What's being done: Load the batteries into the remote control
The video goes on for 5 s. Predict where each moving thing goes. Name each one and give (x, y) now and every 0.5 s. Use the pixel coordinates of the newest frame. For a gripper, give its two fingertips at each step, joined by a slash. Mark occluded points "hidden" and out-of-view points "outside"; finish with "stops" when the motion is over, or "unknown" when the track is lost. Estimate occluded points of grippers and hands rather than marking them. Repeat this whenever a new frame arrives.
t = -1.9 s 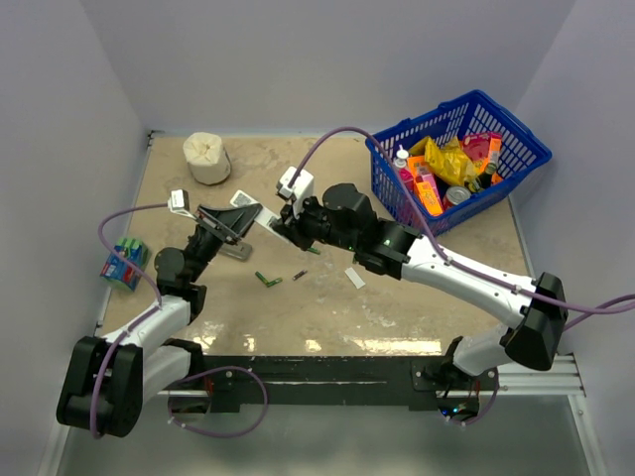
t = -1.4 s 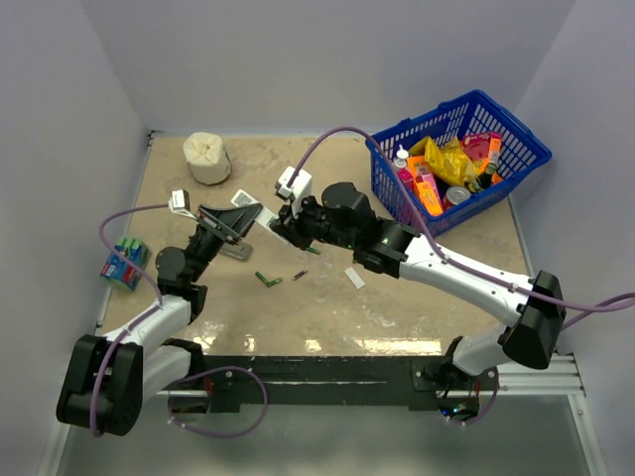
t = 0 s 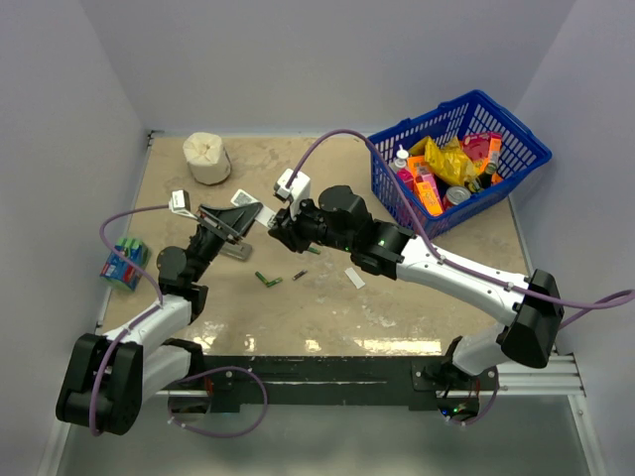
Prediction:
white remote control: (261, 216) (261, 215) (263, 214) (265, 213) (266, 212) (265, 211) (266, 213) (269, 217) (273, 220) (278, 225) (283, 235)
black battery: hidden hidden hidden (281, 224) (283, 221) (283, 219) (284, 219) hidden hidden (295, 235) (298, 247)
robot's left gripper: (261, 205)/(260, 203) (261, 204)/(260, 203) (261, 204)/(260, 203) (264, 205)/(263, 203) (265, 205)/(264, 203) (263, 205)/(262, 203) (264, 207)/(263, 205) (265, 210)/(264, 208) (269, 214)/(269, 212) (273, 215)/(274, 213) (277, 226)/(279, 224)
robot's right gripper: (270, 230)/(274, 224) (269, 231)/(275, 223) (271, 228)/(274, 224) (273, 226)/(275, 223) (277, 224)/(280, 219) (275, 223)/(283, 214) (275, 229)/(287, 214) (279, 227)/(292, 211) (283, 219)/(294, 204) (298, 235)/(304, 224) (309, 247)/(316, 237)

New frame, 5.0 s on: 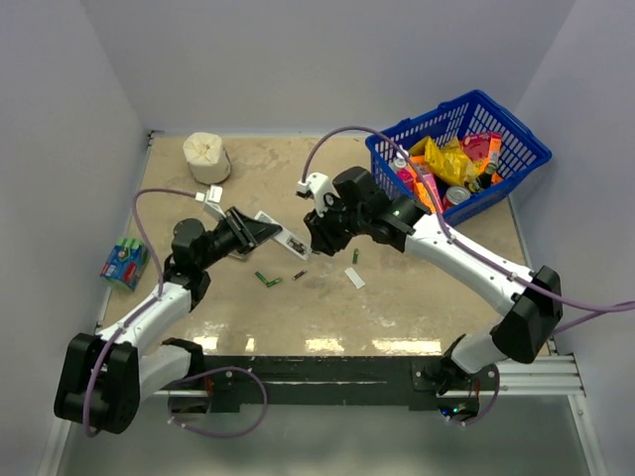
white remote control: (283, 235) (285, 253) (289, 270) (296, 279) (298, 278) (286, 263) (264, 244) (252, 240) (255, 238) stops
black battery: (298, 247) (297, 266) (297, 284) (303, 291) hidden hidden (317, 294) stops
robot's left gripper: (277, 229)/(280, 227) (287, 256)/(291, 254) (287, 260)/(293, 258) (294, 268)/(301, 268) (297, 266)/(304, 266) (295, 259)/(303, 260) (250, 238)/(256, 236) (245, 234)/(251, 233) (252, 231)/(258, 232) stops
robot's right gripper: (312, 247)/(319, 237) (323, 281)/(331, 275) (320, 297)/(329, 293) (314, 299)/(323, 295) (310, 297)/(319, 294) (311, 297)/(320, 293) (320, 289)/(331, 286) (315, 286)/(327, 284) (314, 289)/(322, 287) stops

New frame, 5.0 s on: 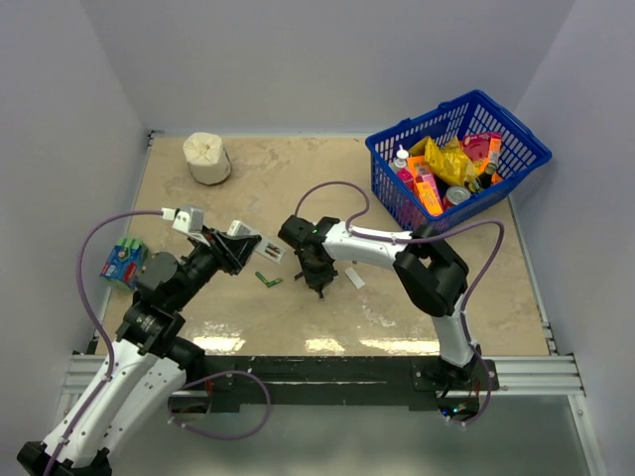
white remote control: (257, 242) (270, 240) (283, 239) (297, 238) (300, 228) stops
robot's left gripper: (253, 233)/(259, 235) (266, 239)/(271, 242) (277, 230)/(281, 231) (293, 228)/(295, 229) (298, 219)/(298, 220) stops
robot's right gripper: (317, 288)/(320, 287) (320, 281)/(323, 280) (327, 225)/(330, 224) (311, 223)/(313, 221) (309, 232)/(310, 229) (310, 234)/(311, 231) stops

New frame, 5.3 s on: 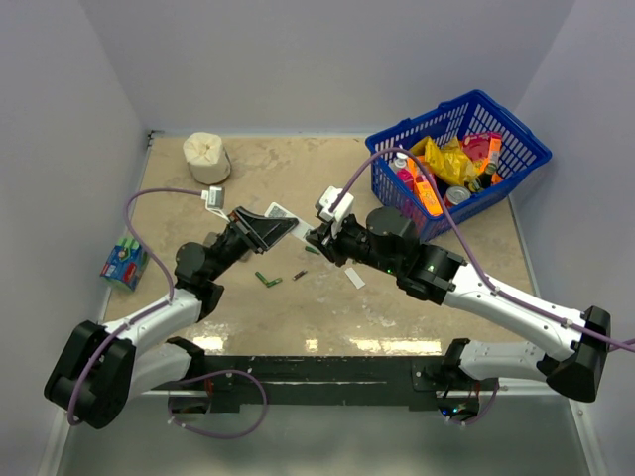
robot's right gripper: (307, 238)/(309, 233) (305, 240)/(310, 233) (305, 240)/(311, 232) (304, 242)/(311, 231) (305, 243)/(312, 232) (304, 241)/(312, 231) (305, 233)/(318, 216) (304, 227)/(335, 209) (310, 234)/(343, 227) (306, 227)/(338, 223) (302, 227)/(334, 223)

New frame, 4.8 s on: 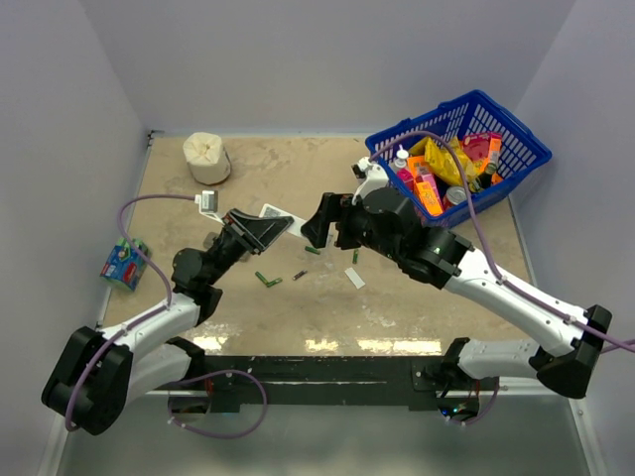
robot's right gripper: (303, 227)/(335, 224) (301, 228)/(333, 225) (302, 229)/(333, 227) (302, 228)/(332, 226) (299, 230)/(329, 223) (300, 225)/(331, 211) (316, 208)/(324, 199) (308, 220)/(311, 216) (308, 223)/(311, 219) stops

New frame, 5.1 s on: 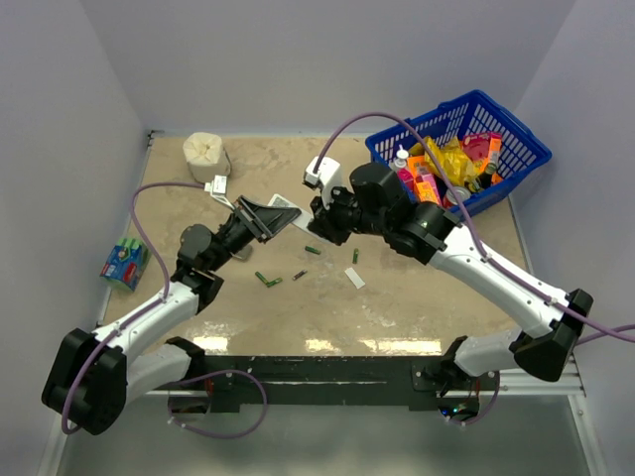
white remote control: (302, 218) (301, 217) (299, 215) (298, 213) (296, 213) (296, 216) (296, 218) (289, 227) (274, 239) (253, 254) (244, 263)
black battery: hidden hidden hidden hidden hidden hidden (319, 265) (332, 329) (338, 362) stops
robot's left gripper: (298, 210)/(299, 209) (297, 209)/(298, 208) (296, 209)/(297, 207) (294, 205)/(295, 204) (294, 206)/(294, 205) (294, 206)/(294, 206) (293, 206)/(294, 205) (287, 210)/(289, 209) (265, 229)/(270, 227) (241, 247)/(248, 246) (236, 255)/(242, 253)
robot's right gripper: (309, 226)/(310, 224) (312, 229)/(312, 228) (312, 231)/(314, 227) (308, 220)/(315, 210) (302, 218)/(308, 209) (303, 218)/(308, 211) (305, 225)/(309, 218) (312, 227)/(326, 212) (335, 264)/(363, 244) (326, 284)/(344, 266) (313, 255)/(322, 246)

